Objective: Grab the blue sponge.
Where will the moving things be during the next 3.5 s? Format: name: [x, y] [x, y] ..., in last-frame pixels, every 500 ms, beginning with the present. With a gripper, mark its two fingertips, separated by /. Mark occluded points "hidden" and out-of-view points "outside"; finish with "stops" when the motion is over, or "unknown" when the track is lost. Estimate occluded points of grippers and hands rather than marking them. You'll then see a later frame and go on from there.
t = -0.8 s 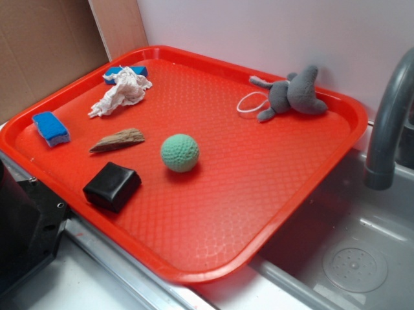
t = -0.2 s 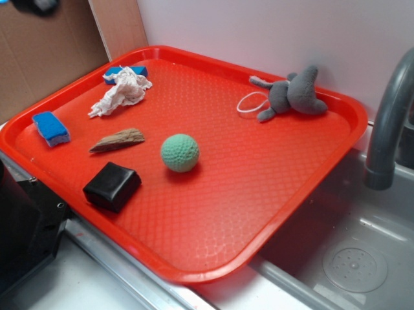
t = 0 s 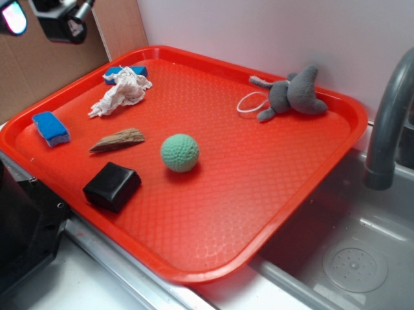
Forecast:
blue sponge: [51, 129] [53, 128] [60, 124] [59, 126] [23, 90] [89, 68] [146, 45] [129, 14]
robot's right gripper: [19, 30]/[65, 35] [9, 84]/[59, 71] [31, 131]/[75, 113] [52, 136]/[86, 125] [25, 99]/[58, 93] [79, 76]/[110, 85] [162, 45]/[192, 54] [127, 15]/[157, 21]

